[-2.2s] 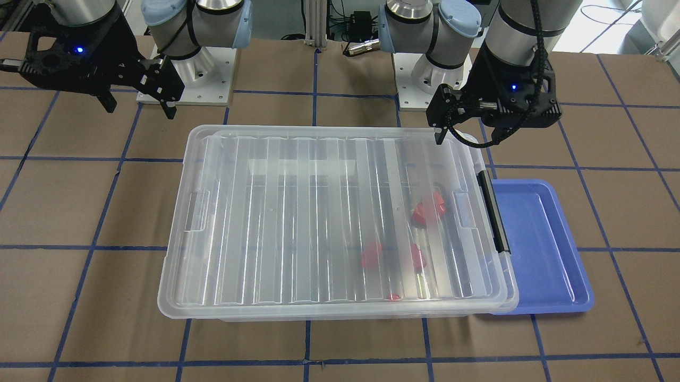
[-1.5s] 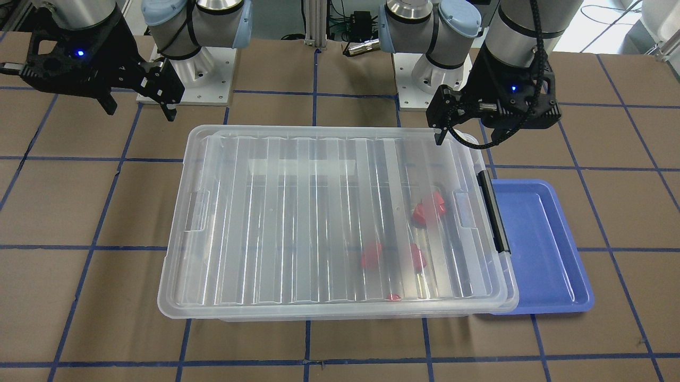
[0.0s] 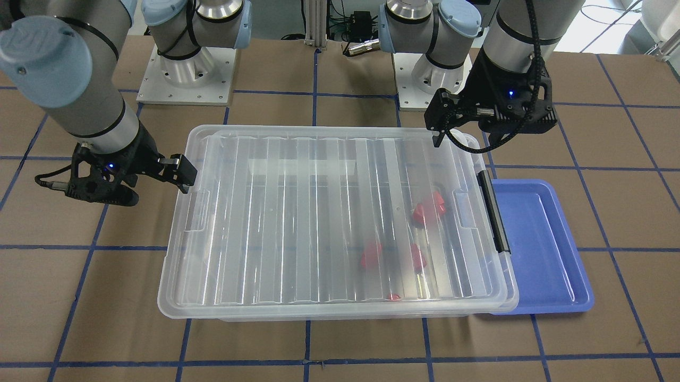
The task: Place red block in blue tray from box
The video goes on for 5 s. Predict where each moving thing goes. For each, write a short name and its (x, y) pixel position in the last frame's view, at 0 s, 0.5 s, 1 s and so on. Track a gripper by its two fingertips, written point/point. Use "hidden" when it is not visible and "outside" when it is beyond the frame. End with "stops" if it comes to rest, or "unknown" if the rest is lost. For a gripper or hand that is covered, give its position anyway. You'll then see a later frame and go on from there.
clear plastic box lid: (334, 220) (334, 220) (334, 220) (316, 220) (293, 220) (270, 221) (240, 220) (222, 219) (209, 219) stops
robot's left gripper: (488, 144)/(437, 144) (490, 143)/(439, 143) (489, 146)/(438, 145) (488, 146)/(437, 146) (487, 148)/(436, 148) (480, 161)/(431, 161) (473, 172)/(425, 172) (467, 193)/(420, 193) (459, 214)/(415, 214) (447, 231)/(406, 232) (443, 241)/(404, 242)
robot's right gripper: (184, 186)/(136, 180) (190, 207)/(144, 201) (189, 212)/(142, 208) (175, 214)/(128, 211) (144, 215)/(96, 210) (113, 215)/(63, 214) (85, 212)/(32, 213) (70, 211)/(16, 214) (63, 209)/(9, 212) (55, 203)/outside (58, 169)/(2, 164)

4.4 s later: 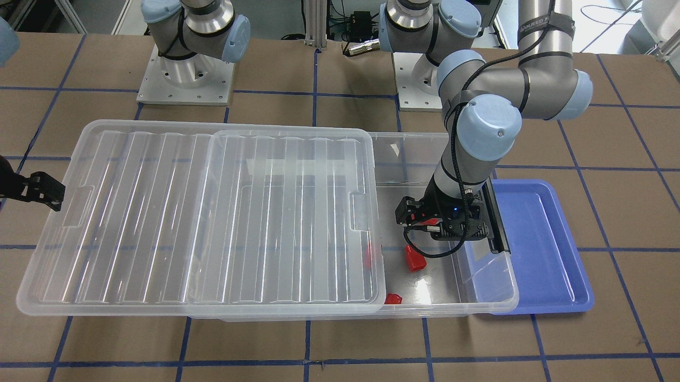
red block: (415, 257) (415, 257) (416, 257) (417, 258) (419, 258) (423, 251) (457, 228) (491, 205) (538, 204) (546, 215) (536, 228)
robot's left gripper: (449, 228)/(408, 228) (443, 240)/(404, 241) (440, 245)/(403, 249) (436, 257)/(402, 263) (425, 259)/(408, 262) (426, 254)/(412, 256) (440, 231)/(424, 232) (483, 202)/(465, 201) (548, 205)/(531, 202) (562, 217)/(546, 214) (538, 232)/(523, 230)
robot's right gripper: (57, 206)/(1, 207) (57, 174)/outside (71, 155)/(15, 149) (75, 145)/(22, 140) (76, 139)/(22, 134) (72, 141)/(17, 136) (70, 146)/(15, 140) (70, 147)/(15, 141) (72, 148)/(17, 143) (67, 159)/(12, 153) (42, 185)/outside

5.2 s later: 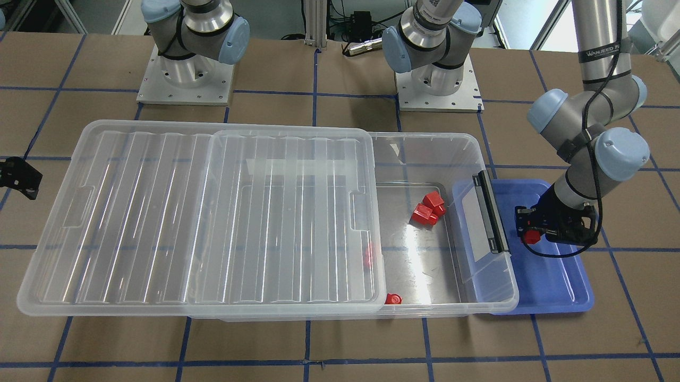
clear plastic box lid: (209, 219) (209, 219) (209, 219) (216, 219) (243, 220) (273, 221) (307, 221) (327, 220) (336, 220) stops
robot's left gripper: (533, 236)/(519, 234) (559, 238)/(527, 236) (568, 220)/(527, 220) (547, 183)/(502, 186) (507, 151)/(457, 152) (505, 141)/(452, 140) (504, 140)/(452, 139) (507, 139)/(453, 134) stops
robot's right gripper: (33, 194)/outside (30, 200)/outside (43, 204)/outside (56, 203)/(4, 202) (78, 207)/(27, 206) (112, 213)/(63, 209) (144, 215)/(97, 210) (164, 214)/(117, 209) (173, 214)/(126, 209) (162, 193)/(113, 186) (163, 147)/(111, 137)

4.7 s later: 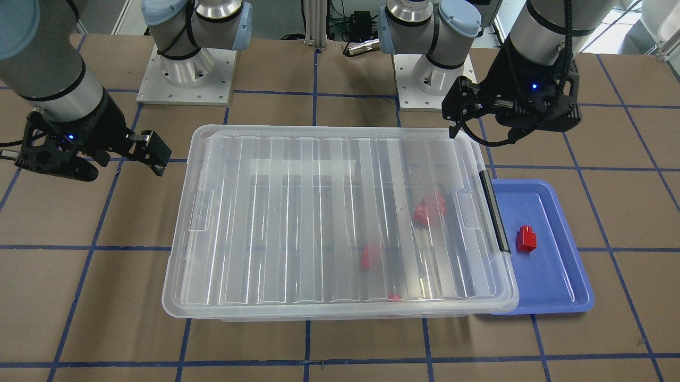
robot's right gripper: (160, 171)/(110, 163) (168, 138)/(116, 129) (171, 133)/(119, 124) (171, 132)/(119, 123) (170, 134)/(118, 125) (163, 135)/(111, 125) stops

